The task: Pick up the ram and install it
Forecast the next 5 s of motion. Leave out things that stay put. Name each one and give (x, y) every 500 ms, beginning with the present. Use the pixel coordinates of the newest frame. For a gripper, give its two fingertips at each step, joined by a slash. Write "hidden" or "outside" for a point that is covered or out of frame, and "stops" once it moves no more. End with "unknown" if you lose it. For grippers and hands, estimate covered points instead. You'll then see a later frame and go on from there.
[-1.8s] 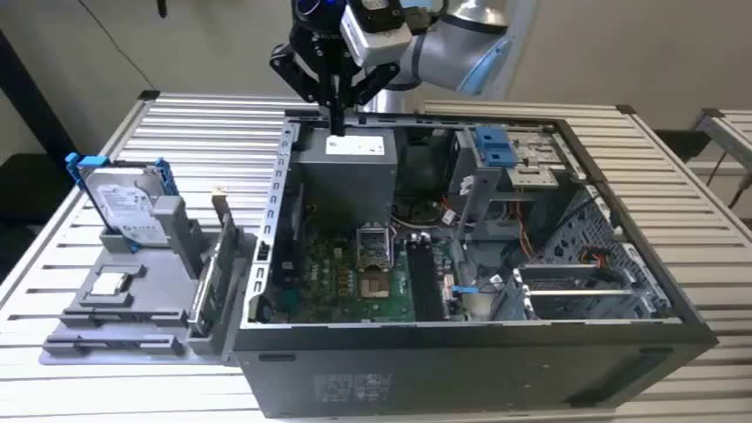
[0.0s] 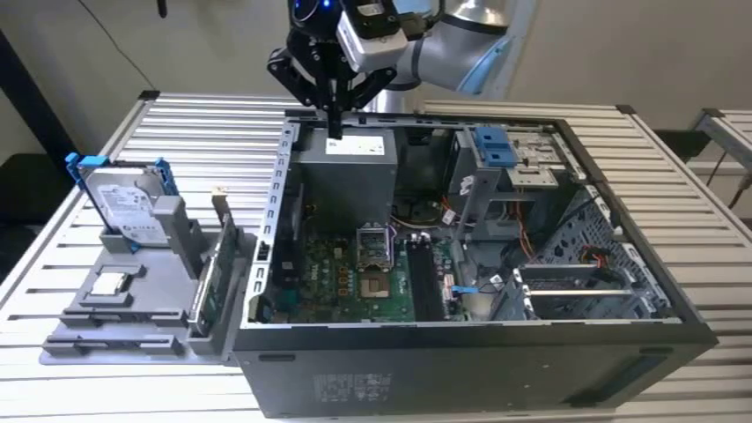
gripper: (336, 134)/(335, 134) (335, 134)/(335, 134) (334, 135)/(333, 135) (334, 136)/(333, 136) (334, 136)/(333, 136) (333, 137)/(333, 137) (332, 138)/(331, 138) (330, 138)/(330, 138) (325, 139)/(325, 139) (311, 140)/(311, 140) (293, 142)/(293, 142)

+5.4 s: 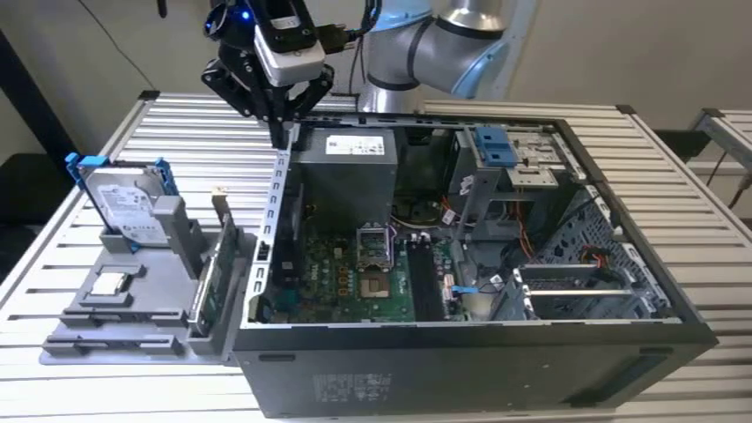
gripper: (282, 144)/(281, 144) (267, 146)/(267, 146) (251, 149)/(251, 149) (234, 151)/(233, 151) (216, 153)/(215, 153) (203, 154)/(202, 154) (188, 154)/(188, 154) (172, 155)/(171, 155) (156, 155)/(156, 155) (141, 156)/(140, 156) (125, 156)/(125, 156)

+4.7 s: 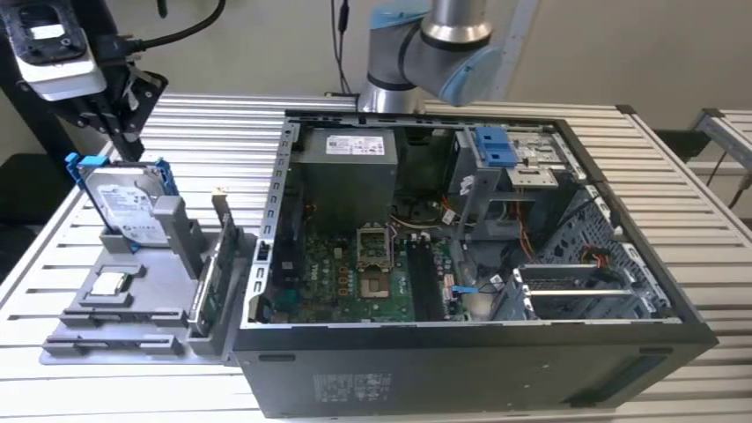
gripper: (134, 156)/(134, 156) (119, 157)/(119, 157) (105, 157)/(105, 157) (96, 157)/(95, 157) (91, 157)/(91, 157) (91, 158)/(90, 158) (90, 160)/(89, 159) (88, 163)/(87, 163) (85, 166)/(85, 166) (82, 172)/(82, 172) (78, 179)/(77, 179)

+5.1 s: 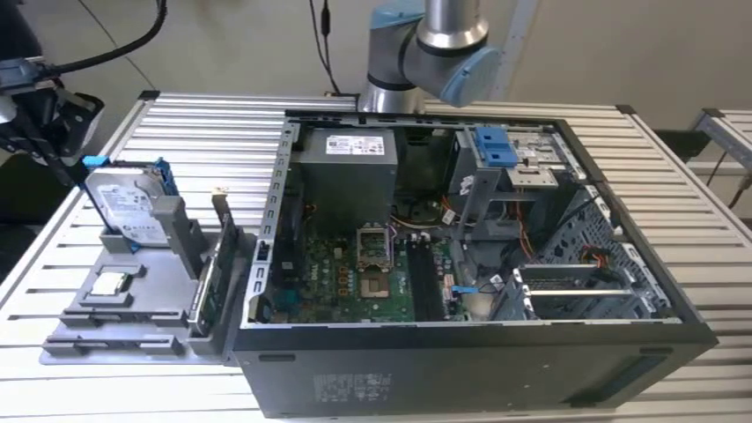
gripper: (77, 181)/(76, 181) (72, 188)/(72, 188) (67, 197)/(66, 197) (61, 207)/(60, 207) (54, 218)/(53, 218) (46, 230)/(45, 230) (38, 243)/(38, 243) (31, 255)/(30, 255) stops

